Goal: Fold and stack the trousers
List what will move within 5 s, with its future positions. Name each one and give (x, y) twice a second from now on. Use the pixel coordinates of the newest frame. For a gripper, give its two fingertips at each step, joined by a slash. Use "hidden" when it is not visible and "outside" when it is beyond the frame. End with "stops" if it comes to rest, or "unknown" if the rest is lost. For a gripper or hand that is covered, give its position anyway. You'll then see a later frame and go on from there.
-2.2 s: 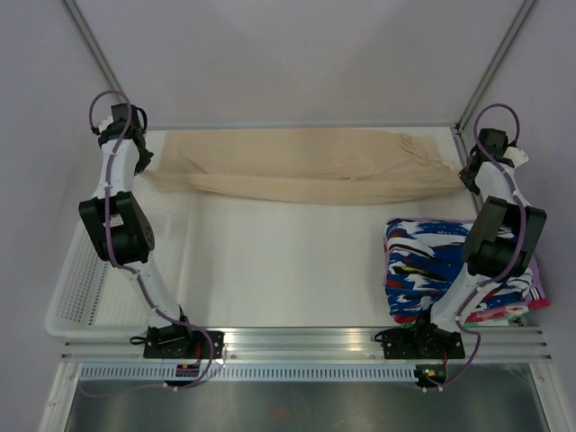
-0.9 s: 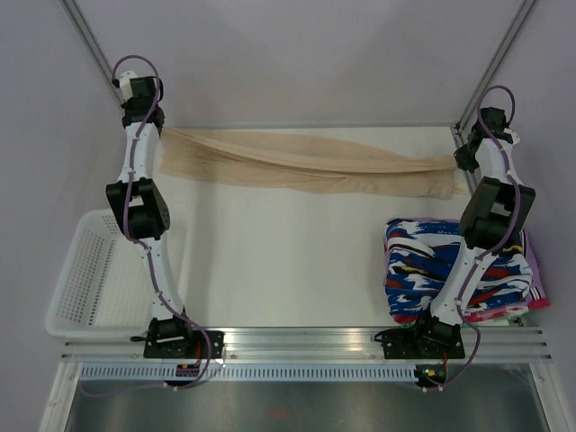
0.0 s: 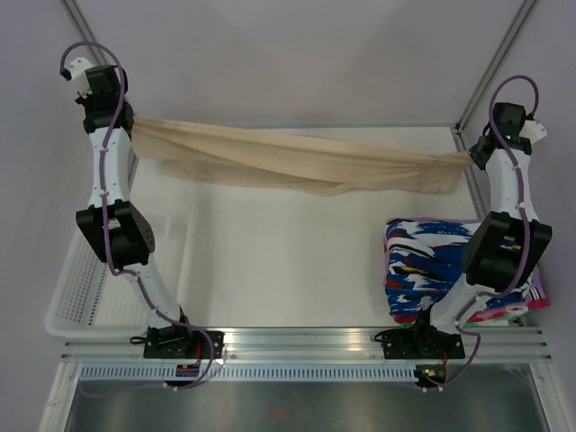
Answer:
beige trousers: (288, 160) (293, 164) (295, 166) (297, 164) (300, 161) (306, 161) stops
robot's left gripper: (104, 114)/(104, 114) (109, 127)/(109, 127) (128, 149)/(128, 149) (146, 130)/(146, 130) (149, 114)/(149, 114) (151, 124)/(167, 106) (150, 137)/(168, 119) (197, 163)/(212, 146) (229, 151)/(239, 136) (231, 149)/(237, 136) (231, 146)/(237, 134)
robot's right gripper: (479, 163)/(479, 163) (481, 181)/(481, 181) (468, 182)/(468, 182) (460, 175)/(460, 175) (456, 164)/(456, 164) (437, 139)/(453, 158) (410, 118)/(431, 132) (377, 141)/(389, 150) (348, 145)/(354, 151) stops

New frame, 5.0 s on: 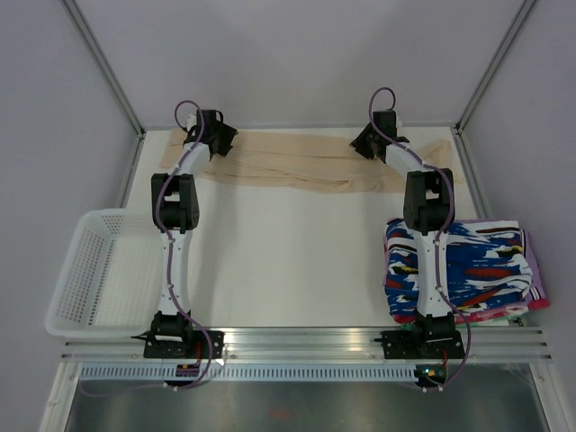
robot's left gripper: (231, 146)/(237, 134) (231, 148)/(236, 136) (233, 148)/(235, 144) (235, 141)/(235, 141) (234, 116)/(234, 116) (234, 126)/(234, 126) (229, 131)/(230, 122) (197, 133)/(206, 115) (178, 172)/(186, 155) (192, 177)/(196, 168) (193, 170)/(196, 162)
robot's right gripper: (351, 145)/(356, 149) (351, 145)/(356, 149) (351, 145)/(356, 149) (353, 146)/(357, 150) (351, 139)/(356, 144) (348, 132)/(355, 138) (355, 148)/(362, 155) (362, 151)/(362, 151) (373, 141)/(373, 141) (368, 142)/(368, 142) (368, 144)/(368, 144)

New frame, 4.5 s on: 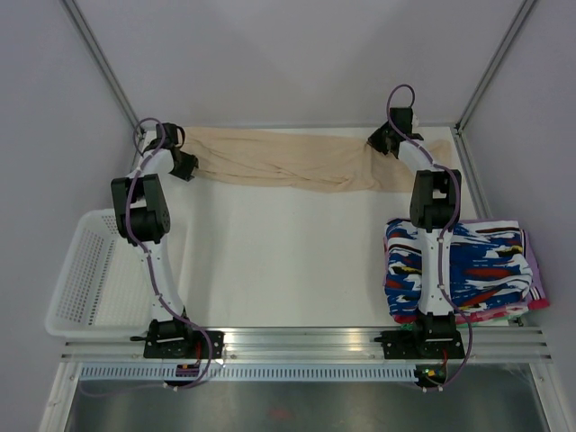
robot's left gripper: (193, 176)/(196, 168) (193, 170)/(196, 161) (193, 167)/(197, 158) (192, 164)/(196, 154) (205, 159)/(209, 149) (205, 172)/(209, 163) (205, 171)/(208, 164) (204, 170)/(206, 168) (201, 167)/(201, 167) (191, 164)/(191, 164) (176, 168)/(188, 148)

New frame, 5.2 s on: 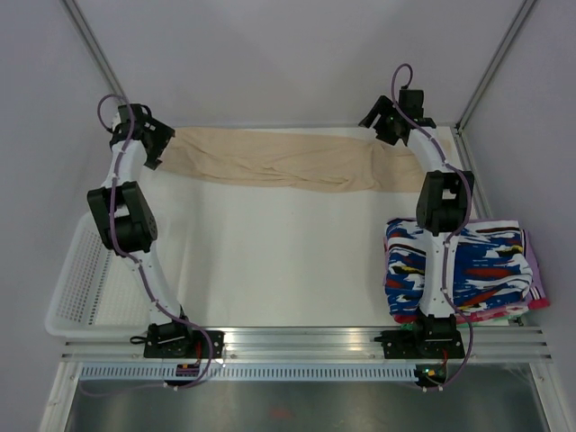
beige trousers: (306, 160) (306, 160) (306, 160) (306, 163) (302, 167) (281, 170) (295, 168) (308, 170) stops
robot's left gripper: (161, 161)/(173, 138) (162, 176)/(170, 155) (169, 167)/(173, 155) (171, 163)/(171, 163) (121, 146)/(121, 146) (137, 140)/(137, 140) (226, 124)/(226, 124) (279, 143)/(279, 143) (277, 133)/(277, 133) (272, 134)/(272, 134) (267, 133)/(267, 133)
robot's right gripper: (359, 126)/(375, 137) (368, 128)/(386, 139) (378, 130)/(397, 142) (365, 132)/(383, 143) (282, 149)/(299, 153) (248, 187)/(265, 187) (321, 130)/(338, 138) (359, 142)/(376, 152) (334, 138)/(347, 151) (281, 150)/(289, 173) (294, 140)/(293, 165)

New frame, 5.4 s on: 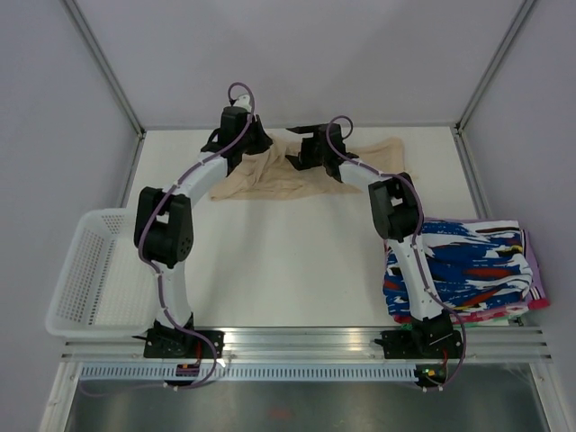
robot's left gripper: (271, 141)/(271, 141) (274, 142)/(274, 142) (276, 153)/(276, 153) (297, 160)/(297, 160) (312, 186)/(312, 186) (304, 178)/(323, 178) (255, 139)/(272, 124) (254, 170)/(267, 155) (248, 167)/(260, 152) stops
robot's right gripper: (287, 132)/(287, 157) (282, 151)/(284, 163) (283, 150)/(283, 150) (294, 131)/(294, 131) (303, 140)/(303, 140) (308, 134)/(319, 145) (329, 100)/(347, 107) (329, 140)/(342, 141) (285, 160)/(303, 156) (290, 159)/(306, 159) (289, 163)/(302, 163)

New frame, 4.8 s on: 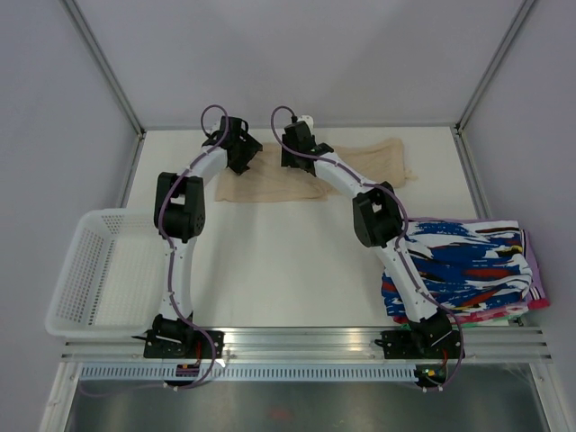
beige trousers: (309, 170) (309, 170) (309, 170) (309, 170) (309, 170) (309, 170) (309, 170) (305, 170) (279, 168) (286, 166) (303, 166)
robot's left gripper: (248, 168)/(260, 152) (248, 168)/(260, 152) (248, 168)/(260, 152) (247, 168)/(260, 152) (221, 150)/(241, 137) (208, 174)/(228, 163) (220, 178)/(234, 169) (222, 176)/(222, 176) (195, 139)/(195, 139) (231, 131)/(231, 131) (281, 120)/(281, 120)
robot's right gripper: (286, 161)/(301, 161) (299, 162)/(300, 162) (314, 155)/(315, 155) (314, 153)/(326, 152) (335, 109)/(352, 110) (356, 145)/(369, 147) (362, 141)/(374, 144) (367, 171)/(375, 174) (309, 167)/(316, 169) (276, 162)/(283, 165) (324, 145)/(332, 151)

